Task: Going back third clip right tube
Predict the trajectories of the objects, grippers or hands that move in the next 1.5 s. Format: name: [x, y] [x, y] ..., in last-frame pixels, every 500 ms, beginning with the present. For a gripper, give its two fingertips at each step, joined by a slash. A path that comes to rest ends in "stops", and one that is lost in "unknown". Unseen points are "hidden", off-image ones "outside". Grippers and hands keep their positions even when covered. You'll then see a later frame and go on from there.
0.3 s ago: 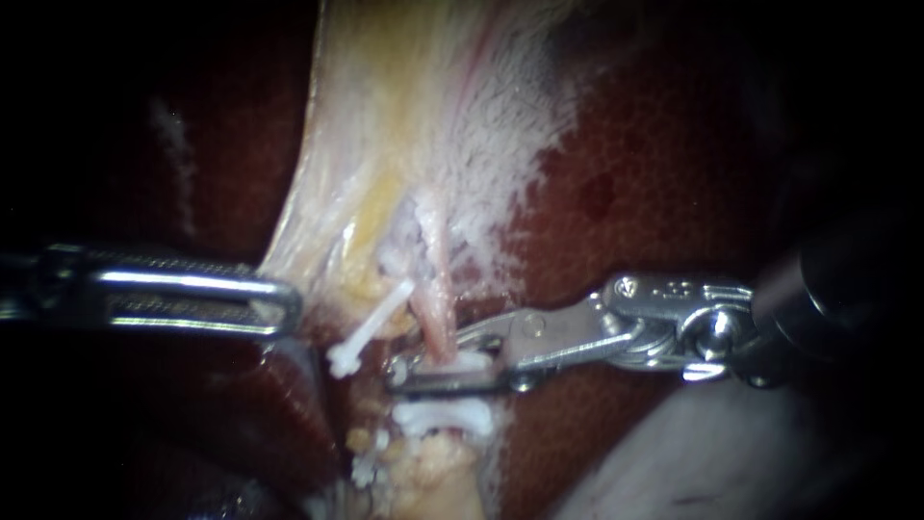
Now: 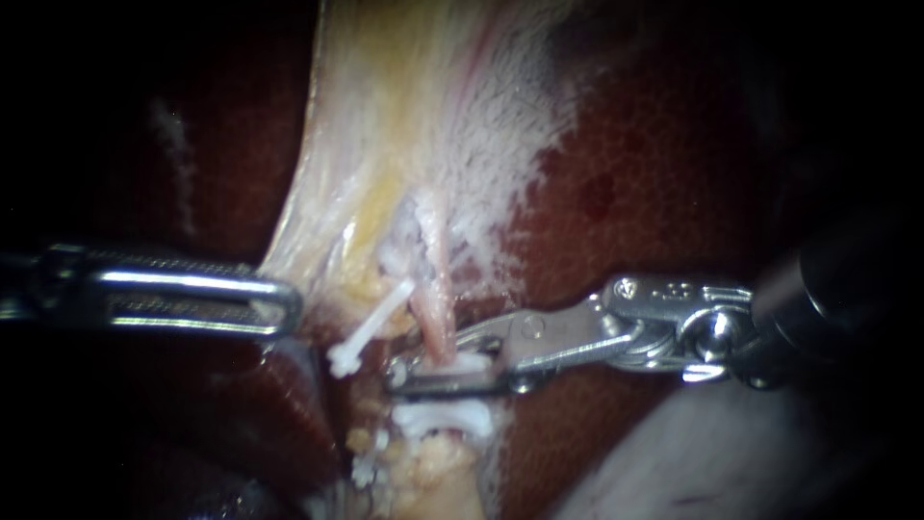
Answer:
left gripper: [300, 311]/[293, 305] [300, 311]/[293, 305] [297, 308]/[290, 304] [294, 285]/[286, 287]
right gripper: [393, 365]/[391, 390] [407, 340]/[406, 410] [484, 295]/[487, 389] [542, 256]/[545, 361]

